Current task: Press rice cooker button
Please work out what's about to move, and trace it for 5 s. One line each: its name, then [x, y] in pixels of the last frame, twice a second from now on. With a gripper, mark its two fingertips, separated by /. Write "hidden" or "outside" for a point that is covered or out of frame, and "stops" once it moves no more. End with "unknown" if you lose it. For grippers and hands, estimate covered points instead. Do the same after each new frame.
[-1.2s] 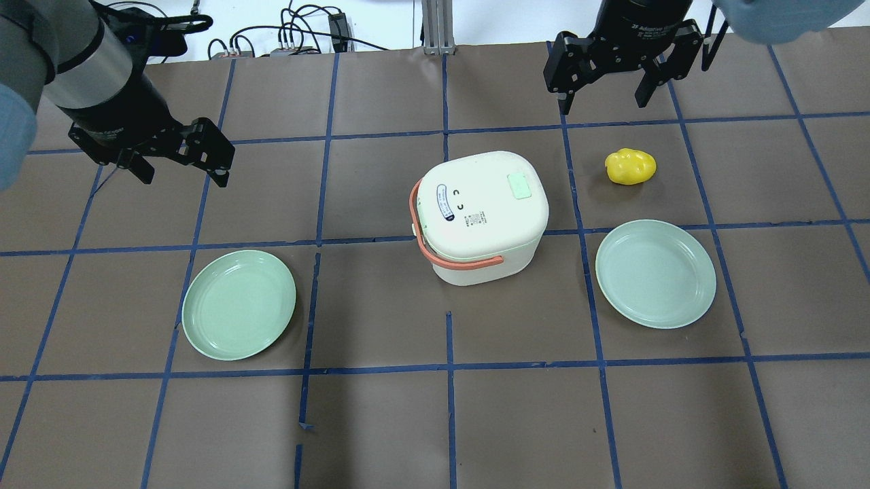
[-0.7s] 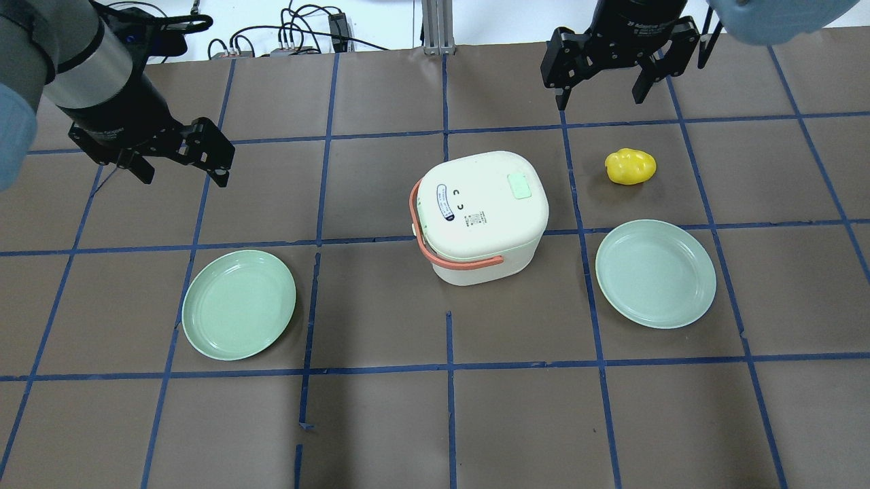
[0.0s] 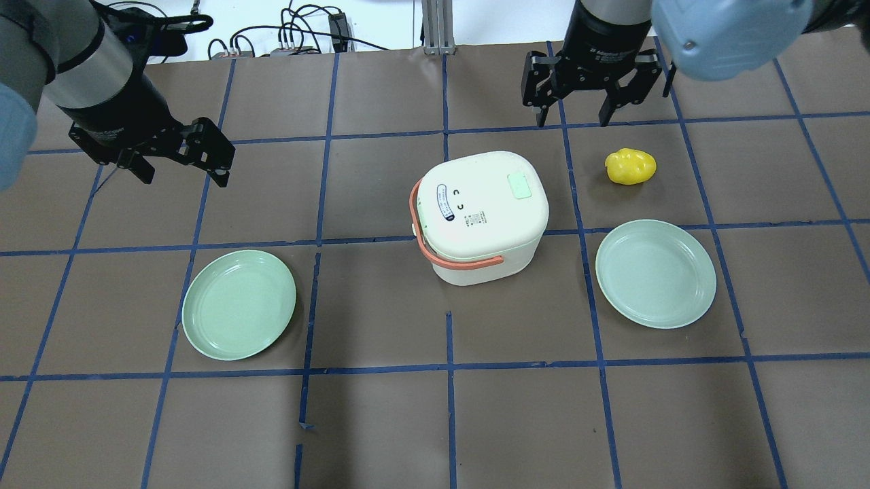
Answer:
robot's right gripper: [540, 120]/[600, 120] [519, 144]/[536, 143] [526, 163]/[526, 163] [525, 173]/[526, 173] [524, 177]/[524, 177] [523, 178]/[524, 178] [523, 178]/[524, 178] [522, 180]/[524, 179] [525, 157]/[535, 156] [582, 106]/[636, 104] [600, 109]/[671, 108]

